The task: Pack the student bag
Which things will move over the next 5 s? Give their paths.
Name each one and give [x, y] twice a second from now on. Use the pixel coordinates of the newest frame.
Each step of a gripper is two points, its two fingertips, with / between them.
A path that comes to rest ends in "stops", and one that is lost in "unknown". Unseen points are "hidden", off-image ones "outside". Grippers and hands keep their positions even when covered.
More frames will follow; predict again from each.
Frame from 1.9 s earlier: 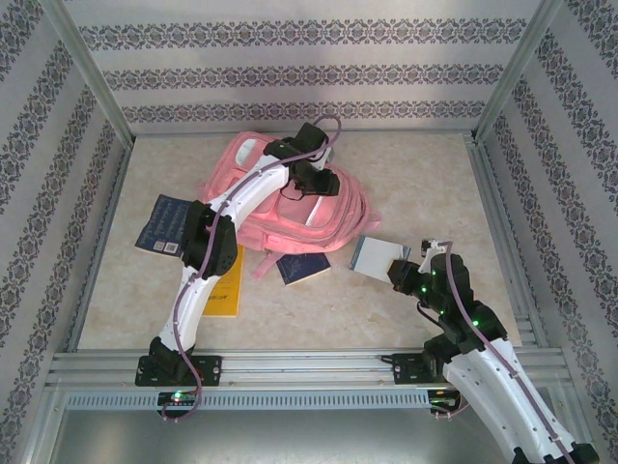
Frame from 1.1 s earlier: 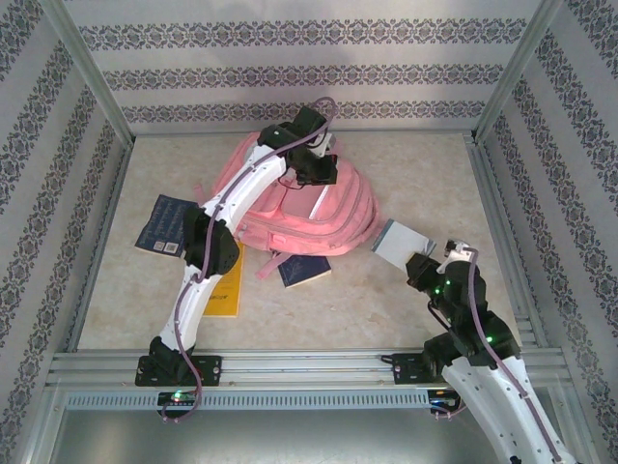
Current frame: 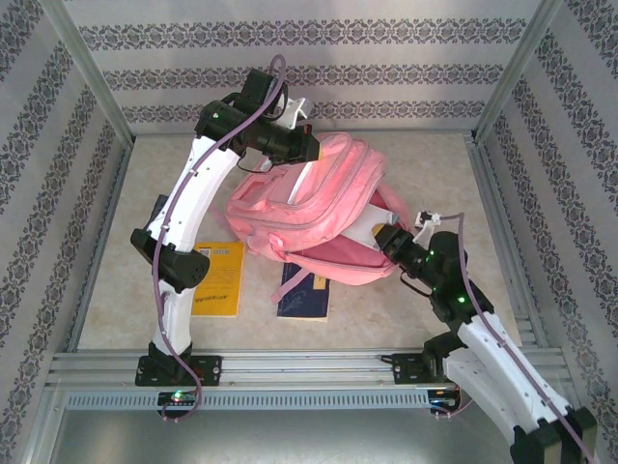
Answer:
pink backpack: [315, 209] [313, 209] [314, 206] [308, 198] [313, 203] [319, 213] stops
robot's left gripper: [319, 156]/[319, 156] [321, 157]/[321, 157] [324, 154]/[325, 154] [320, 146]/[320, 146] [332, 155]/[332, 155] [342, 175]/[355, 170] [301, 223]/[320, 223] [278, 278]/[293, 275] [282, 283]/[295, 279] [282, 285]/[295, 281] [285, 300]/[297, 294]
robot's right gripper: [375, 229]/[376, 231] [344, 211]/[346, 213] [322, 194]/[324, 197] [312, 176]/[327, 192] [365, 207]/[384, 224] [396, 228]/[416, 241] [347, 272]/[364, 273] [333, 282]/[345, 285] [324, 288]/[333, 292] stops

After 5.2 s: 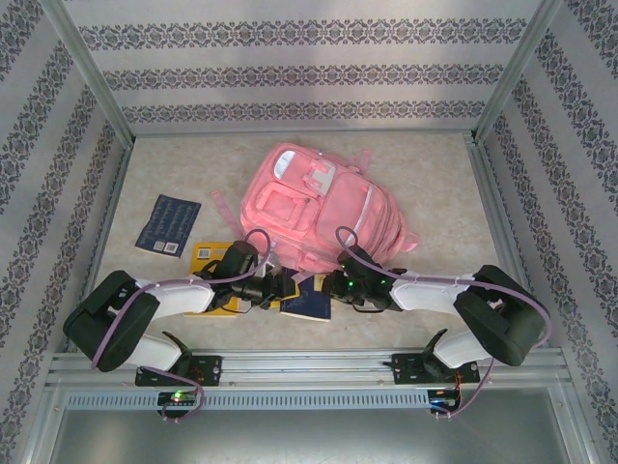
navy book with yellow label: [306, 287] [302, 289] [289, 271] [287, 209] [294, 177] [303, 174] [310, 175] [321, 179] [370, 208] [394, 235] [406, 244]
robot's left gripper: [290, 299]/[299, 294] [290, 301]/[292, 300] [276, 288]/[278, 287] [286, 229]/[287, 229] [293, 199]/[294, 198] [306, 202]/[307, 201] [311, 202]/[312, 201] [311, 208]/[315, 202] [309, 202]/[322, 197] [325, 190]/[342, 188] [337, 201]/[353, 201]
robot's right gripper: [323, 290]/[329, 292] [321, 286]/[335, 292] [333, 265]/[349, 272] [331, 243]/[339, 251] [322, 224]/[328, 234] [314, 198]/[316, 206] [326, 187]/[327, 192] [332, 191]/[333, 192] [391, 216]/[392, 217] [401, 242]/[404, 243] [415, 249]/[418, 250]

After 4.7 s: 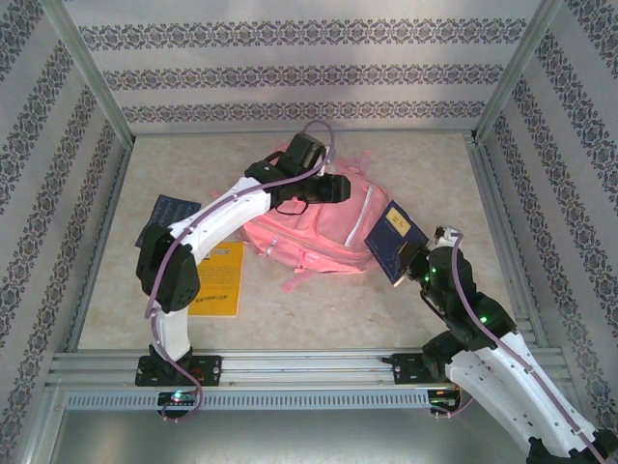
navy book with yellow label: [397, 243] [411, 245] [416, 245] [422, 243] [396, 239] [372, 235] [355, 224] hidden hidden hidden hidden
robot's left gripper: [329, 193]/[346, 193] [348, 203]/[363, 203] [367, 221]/[370, 221] [362, 209]/[362, 209] [336, 172]/[336, 172] [333, 171]/[333, 171] [333, 170]/[333, 170] [333, 170]/[334, 169] [340, 171]/[340, 171] stops
robot's right gripper: [406, 245]/[409, 246] [419, 249]/[422, 250] [423, 249]/[427, 250] [430, 248]/[434, 250] [434, 243]/[437, 244] [376, 236]/[378, 238] [361, 223]/[362, 225] [353, 221]/[354, 223] [352, 215]/[354, 217] [345, 214]/[347, 216] [329, 190]/[340, 209]

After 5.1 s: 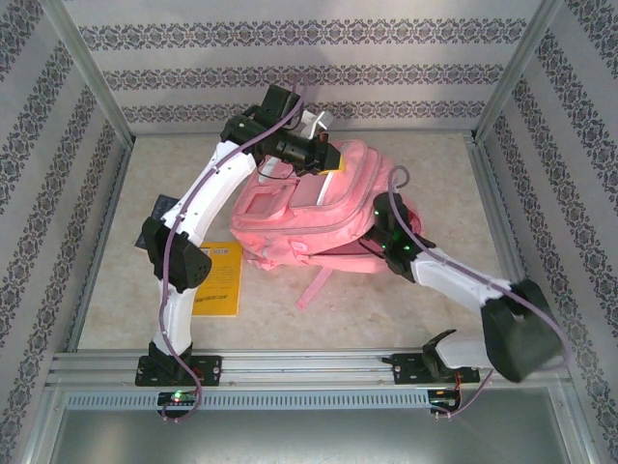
pink backpack: [322, 210] [331, 215] [338, 224] [339, 226] [339, 225] [340, 222] [345, 208] [349, 197] stops
yellow book: [214, 278] [214, 278] [214, 278] [214, 278] [214, 278] [218, 278] [234, 278] [247, 278] [246, 279] [242, 280] [241, 279]
robot's left gripper: [343, 168]/[343, 168] [357, 175]/[357, 175] [375, 212]/[378, 212] [346, 210]/[361, 212] [226, 250]/[245, 242] [202, 288]/[223, 276] [218, 297]/[236, 286] [234, 300]/[253, 292] [212, 302]/[231, 290] [217, 302]/[233, 291] [219, 301]/[234, 291]
robot's right gripper: [335, 190]/[349, 209] [387, 220]/[401, 239] [414, 234]/[431, 251] [398, 239]/[399, 239] [324, 256]/[327, 256] [280, 265]/[287, 263] [280, 229]/[298, 225] [275, 252]/[293, 247] [267, 273]/[284, 268] [256, 280]/[267, 278] [246, 277]/[255, 279]

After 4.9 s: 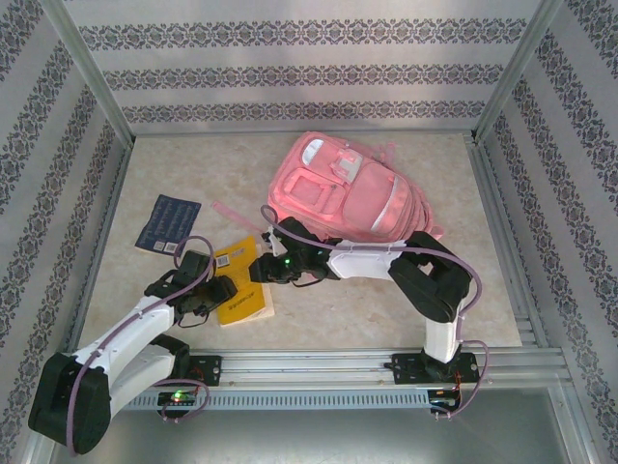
yellow book: [238, 280] [250, 273] [261, 265] [268, 259] [272, 249] [273, 243] [275, 242] [276, 243] [274, 239] [265, 225] [259, 216]
robot's left gripper: [218, 301]/[233, 291] [220, 302]/[236, 291] [216, 291]/[238, 277] [237, 273]/[256, 260] [257, 260]/[261, 254] [261, 250]/[262, 248] [262, 246]/[262, 244] [265, 254]/[266, 249] [272, 251]/[273, 249] [257, 225]/[257, 223] [253, 216]/[252, 214]
robot's right gripper: [250, 278]/[259, 279] [254, 280]/[255, 280] [271, 271]/[272, 272] [276, 258]/[277, 258] [282, 252]/[283, 252] [290, 245]/[302, 253] [290, 243]/[295, 248] [299, 243]/[300, 245] [299, 245]/[302, 248] [327, 243]/[332, 255] [293, 233]/[300, 246]

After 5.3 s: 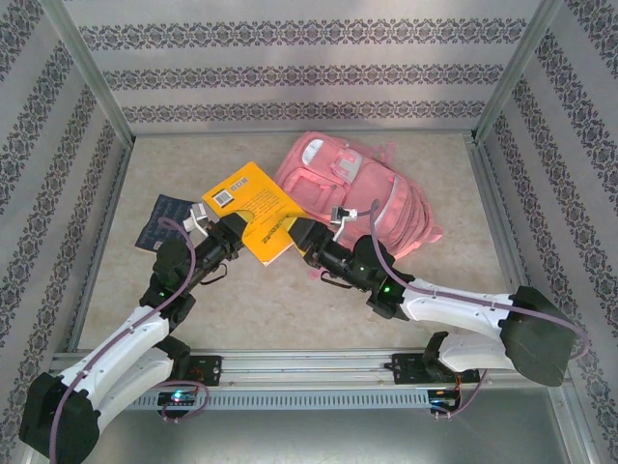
pink backpack: [349, 197] [349, 197] [349, 197] [349, 197] [349, 197] [348, 198] [347, 200] [341, 202] [336, 204] [331, 205] [327, 203]
yellow book: [257, 214] [258, 214] [292, 212] [395, 209] [440, 225] [442, 228] [442, 230] [434, 231] [426, 232] [409, 239] [384, 253]
robot's left gripper: [252, 217]/[252, 215] [253, 218]/[253, 215] [258, 225]/[260, 217] [315, 197]/[330, 193] [377, 192]/[394, 193] [385, 209]/[396, 209] [390, 214]/[394, 215] [382, 208]/[382, 208] [356, 182]/[356, 182] [341, 171]/[341, 171] [333, 169]/[333, 169]
robot's right gripper: [284, 222]/[289, 234] [280, 223]/[284, 229] [309, 220]/[311, 222] [409, 222]/[411, 224] [445, 237]/[450, 240] [451, 238]/[456, 241] [445, 240]/[449, 243] [442, 248]/[447, 250] [446, 244]/[450, 246] [411, 263]/[414, 265] [394, 260]/[395, 263]

